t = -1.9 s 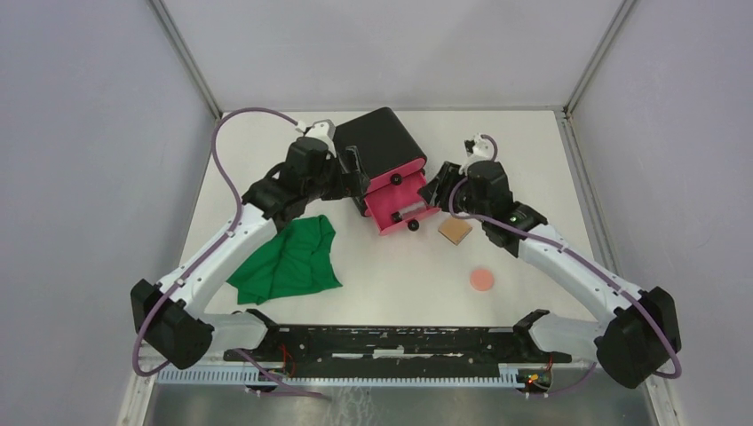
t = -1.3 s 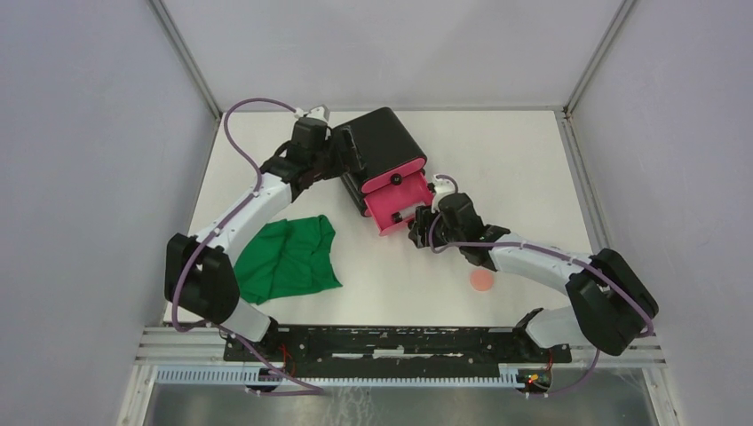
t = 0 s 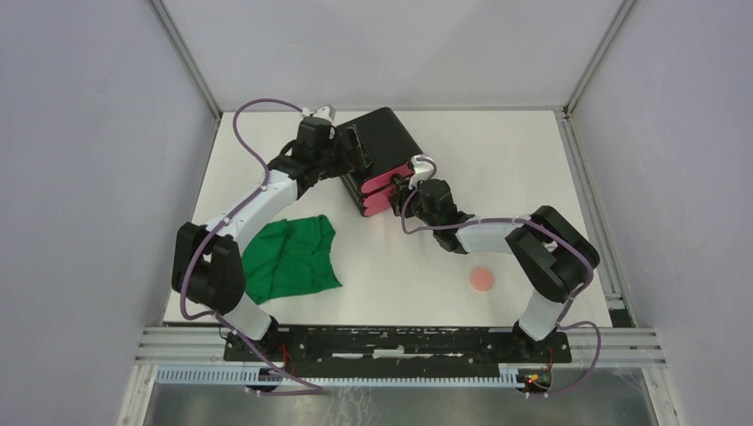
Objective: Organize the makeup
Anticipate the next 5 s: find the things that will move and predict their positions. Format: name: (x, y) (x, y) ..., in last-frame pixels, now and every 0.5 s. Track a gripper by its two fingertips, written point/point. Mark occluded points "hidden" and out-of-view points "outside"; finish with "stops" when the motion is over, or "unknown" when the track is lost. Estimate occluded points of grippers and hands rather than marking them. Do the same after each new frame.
pink drawer with black knob: (384, 185) (384, 185) (384, 185) (384, 185) (385, 188) (395, 206) (401, 215) stops
round peach makeup puff: (481, 279) (481, 279) (481, 279) (481, 279) (481, 279) (481, 279) (481, 279) (481, 279) (481, 279) (481, 280) (454, 255)
robot's left gripper: (343, 168)/(371, 160) (341, 170)/(370, 162) (322, 159)/(353, 150) (309, 162)/(341, 152) (309, 164)/(340, 154) (310, 170)/(341, 161) (312, 173)/(343, 164) (372, 197)/(406, 203) (378, 213)/(412, 221) stops
robot's right gripper: (389, 197)/(399, 194) (392, 193)/(405, 188) (394, 211)/(409, 206) (386, 206)/(398, 203) (389, 206)/(397, 204) (404, 230)/(413, 228) (413, 237)/(432, 232) (472, 234)/(505, 243) (470, 266)/(503, 276) (467, 276)/(494, 285) (465, 260)/(484, 266)

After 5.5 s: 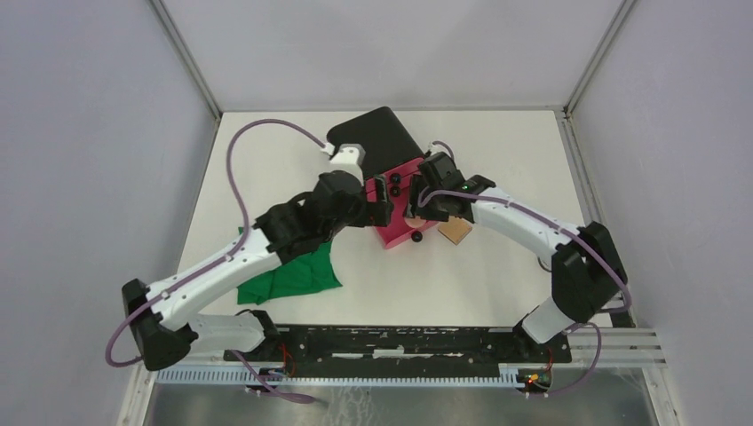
square tan compact: (455, 229) (455, 229) (455, 229) (456, 230) (458, 232) (458, 229) (436, 213) (414, 210) stops
robot's left gripper: (356, 202)/(391, 204) (328, 194)/(363, 188) (335, 198)/(369, 194) (334, 199)/(369, 194) (334, 199)/(368, 195) (334, 198)/(368, 195) (330, 197)/(364, 193) (326, 197)/(360, 192) (329, 198)/(364, 194) (354, 203)/(389, 207) (357, 191)/(392, 196)
robot's right gripper: (406, 215)/(425, 217) (404, 205)/(432, 207) (455, 228)/(483, 237) (447, 218)/(474, 233) (450, 221)/(472, 234) (452, 216)/(474, 228) (419, 202)/(442, 210) (406, 196)/(434, 206) (459, 194)/(487, 207) (533, 229)/(561, 251) (546, 246)/(570, 272)

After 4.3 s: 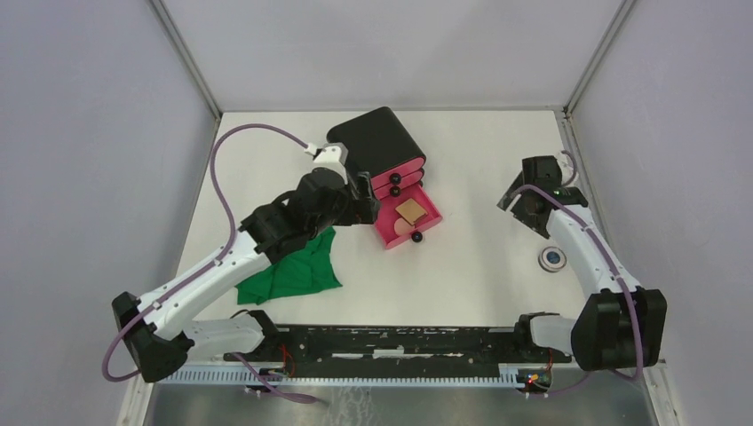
round silver and blue jar: (552, 259) (552, 259) (552, 259) (548, 255) (523, 242) (468, 219) (421, 216) (396, 215) (392, 218) stops
robot's left gripper: (344, 203)/(379, 203) (357, 191)/(392, 196) (357, 191)/(393, 197) (362, 189)/(398, 194) (362, 189)/(397, 194) (323, 186)/(358, 184) (297, 183)/(333, 178) (290, 187)/(326, 181) (291, 190)/(327, 184) (292, 192)/(328, 186) (291, 197)/(326, 191)
robot's right gripper: (508, 209)/(536, 228) (551, 237)/(576, 262) (540, 248)/(563, 274) (537, 247)/(553, 266) (519, 235)/(537, 253) (451, 215)/(473, 221) (396, 219)/(418, 219) (384, 219)/(406, 218) (378, 215)/(400, 213) (380, 223)/(406, 219) (383, 223)/(409, 220)

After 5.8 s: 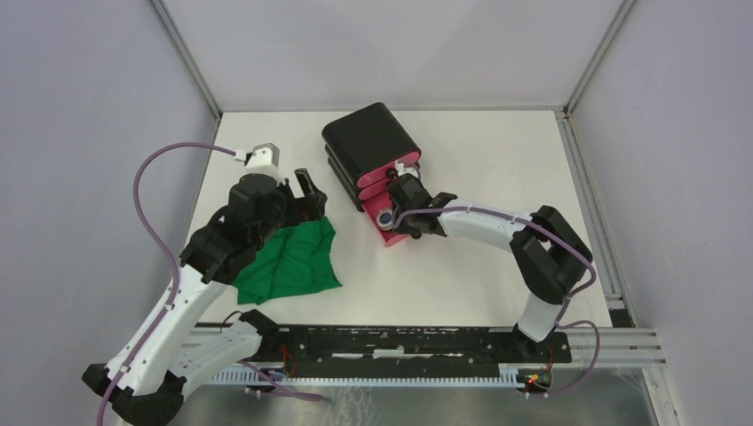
pink drawer with black knob: (399, 212) (399, 212) (399, 212) (399, 212) (398, 211) (393, 206) (386, 193) (385, 192) (382, 186) stops
round peach makeup puff: (402, 222) (402, 222) (402, 222) (402, 222) (402, 222) (396, 216) (388, 202) (387, 201) (384, 197) hidden hidden
square tan compact: hidden hidden (411, 207) (411, 207) (410, 207) (407, 201) (401, 190) (400, 190) (398, 185) hidden hidden
robot's left gripper: (289, 202)/(324, 195) (290, 203)/(325, 197) (293, 205)/(328, 198) (325, 175)/(358, 167) (331, 165)/(360, 155) (340, 168)/(368, 159) (342, 168)/(369, 159) (343, 169)/(370, 160) (342, 169)/(370, 160) (330, 152)/(359, 142) (318, 163)/(348, 154)
robot's right gripper: (396, 227)/(396, 227) (391, 211)/(392, 211) (414, 220)/(432, 219) (419, 248)/(442, 238) (408, 244)/(425, 234) (397, 225)/(407, 220) (397, 217)/(410, 211) (389, 214)/(402, 210) (393, 206)/(406, 203) stops

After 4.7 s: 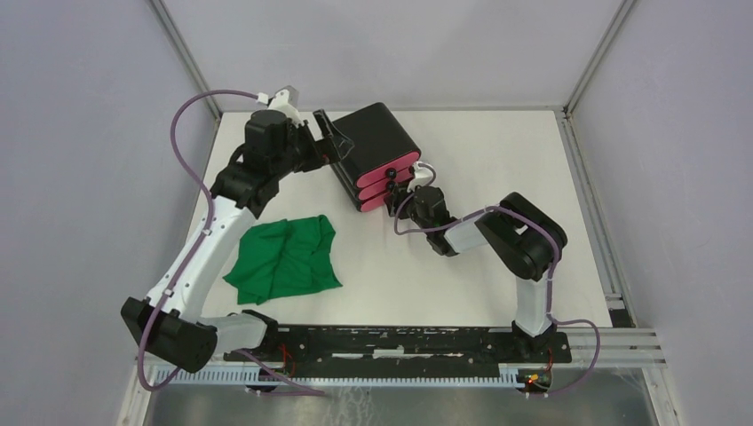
robot's left gripper: (323, 152)/(352, 144) (307, 170)/(338, 161) (287, 190)/(318, 181) (290, 196)/(321, 187) (287, 206)/(320, 195) (272, 204)/(305, 192) (261, 213)/(294, 204) (263, 215)/(297, 207) (272, 214)/(306, 206) stops
robot's right gripper: (385, 197)/(397, 195) (398, 208)/(408, 206) (389, 192)/(396, 191) (415, 205)/(429, 204) (467, 163)/(505, 168) (513, 180)/(552, 197) (515, 190)/(552, 208) (522, 193)/(558, 213) (520, 193)/(556, 211) (495, 198)/(534, 208) (496, 192)/(535, 202)

